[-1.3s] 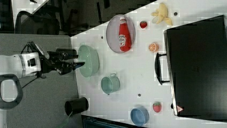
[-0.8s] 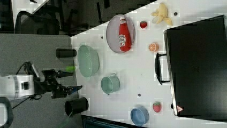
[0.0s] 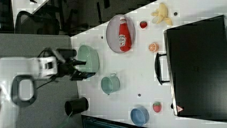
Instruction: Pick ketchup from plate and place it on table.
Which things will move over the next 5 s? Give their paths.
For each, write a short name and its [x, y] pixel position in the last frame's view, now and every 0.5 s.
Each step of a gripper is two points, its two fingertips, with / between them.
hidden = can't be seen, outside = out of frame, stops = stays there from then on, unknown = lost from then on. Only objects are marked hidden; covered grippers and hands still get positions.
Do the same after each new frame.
red ketchup bottle: [124, 36] [124, 36] [124, 36] [124, 36] [124, 35] [123, 34] [121, 33] [107, 35] [94, 37] [102, 48] [122, 63]
black two-finger robot gripper: [95, 74]/[86, 63] [109, 65]/[99, 58] [117, 56]/[109, 52] [122, 47]/[118, 45] [125, 43]/[120, 42] [127, 40]/[121, 39] [128, 37]/[121, 37] [115, 41]/[108, 41] [102, 45]/[94, 46] [110, 56]/[102, 56] [128, 70]/[121, 69]

